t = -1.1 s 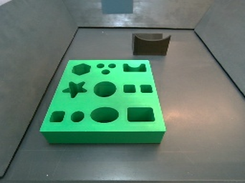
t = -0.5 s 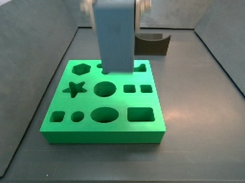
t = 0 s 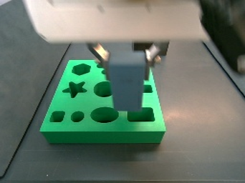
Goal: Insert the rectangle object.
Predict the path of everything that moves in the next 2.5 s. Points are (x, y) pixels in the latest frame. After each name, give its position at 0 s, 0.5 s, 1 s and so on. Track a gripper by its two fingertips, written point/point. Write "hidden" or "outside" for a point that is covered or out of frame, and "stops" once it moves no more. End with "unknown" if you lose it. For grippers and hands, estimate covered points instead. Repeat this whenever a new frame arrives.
blue rectangular block: (127, 82) (147, 94) (149, 95) (150, 95) (143, 98) (138, 100)
robot gripper: (108, 79)/(147, 79) (130, 92)/(165, 92) (132, 94)/(167, 94) (132, 94)/(167, 93) (126, 97)/(160, 97) (121, 100)/(154, 99)

